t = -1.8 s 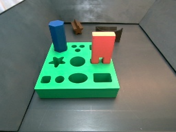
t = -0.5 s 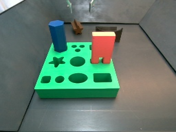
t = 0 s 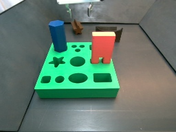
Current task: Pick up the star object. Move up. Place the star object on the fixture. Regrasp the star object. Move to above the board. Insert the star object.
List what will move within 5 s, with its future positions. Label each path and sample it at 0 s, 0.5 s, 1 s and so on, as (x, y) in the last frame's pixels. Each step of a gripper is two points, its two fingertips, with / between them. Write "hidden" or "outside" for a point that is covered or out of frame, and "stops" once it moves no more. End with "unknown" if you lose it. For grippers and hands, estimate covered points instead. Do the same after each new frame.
brown star peg: (77, 27) (77, 27) (77, 27) (76, 27) (74, 27) (75, 27) (76, 26) (75, 24) (74, 19) (74, 11) (73, 3)
gripper: (88, 17)/(73, 19) (88, 21)/(74, 23) (91, 25)/(76, 27) (89, 27)/(74, 27) (84, 28)/(70, 29) (80, 32)/(74, 32) (80, 32)/(74, 32) (79, 31)/(73, 31) (78, 24)/(72, 25) (79, 18)/(72, 18) (78, 8)/(71, 8)

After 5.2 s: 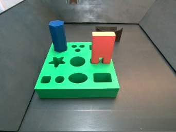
brown star peg: (73, 0) (76, 0) (85, 0) (92, 2) (99, 0) (105, 0) (110, 0) (110, 6) (109, 17) (108, 27) (108, 28)
gripper: (78, 3)/(70, 4) (81, 1)/(73, 1) (89, 4)/(81, 4) (97, 6)/(88, 6) (104, 4)/(96, 5) (110, 3)/(102, 4) (116, 3)/(107, 4) (115, 9)/(107, 9) (114, 23)/(106, 23) (114, 31)/(106, 30) (118, 31)/(102, 30)

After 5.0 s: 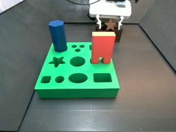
gripper: (118, 31)/(102, 30) (121, 19)/(104, 19) (124, 8)/(105, 7) (127, 1)/outside (126, 1)/outside (125, 1)/outside outside outside outside (119, 10)/(101, 9) (116, 22)/(100, 22)

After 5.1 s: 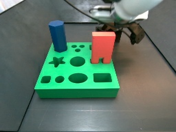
brown star peg: (108, 28) (108, 28) (107, 16) (106, 3) hidden hidden hidden (85, 0) (83, 0) (82, 0) (79, 1)
gripper: (116, 25)/(100, 25) (112, 29)/(105, 29) (111, 18)/(103, 18) (110, 3)/(101, 3) outside outside outside outside outside outside outside

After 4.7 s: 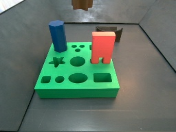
brown star peg: (82, 0) (77, 2) (71, 5) (64, 11) (60, 17) (57, 23) (56, 30) (55, 36) (52, 41) (52, 45) (52, 47)
gripper: outside outside outside (69, 5)/(55, 3) (63, 14)/(51, 12) (61, 23)/(50, 20) (61, 29)/(50, 26) (59, 37)/(49, 34) (56, 43)/(47, 39) (55, 47)/(46, 43) (56, 49)/(47, 45)

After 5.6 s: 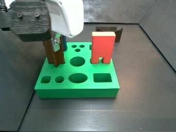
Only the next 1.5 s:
brown star peg: (54, 49) (53, 51) (52, 54) (52, 55)
green shape-sorter board: (78, 69) (76, 70) (75, 71) (74, 71)
gripper: (57, 50)/(48, 45) (56, 53)/(49, 48) (56, 57)/(49, 52) (54, 58)/(47, 54)

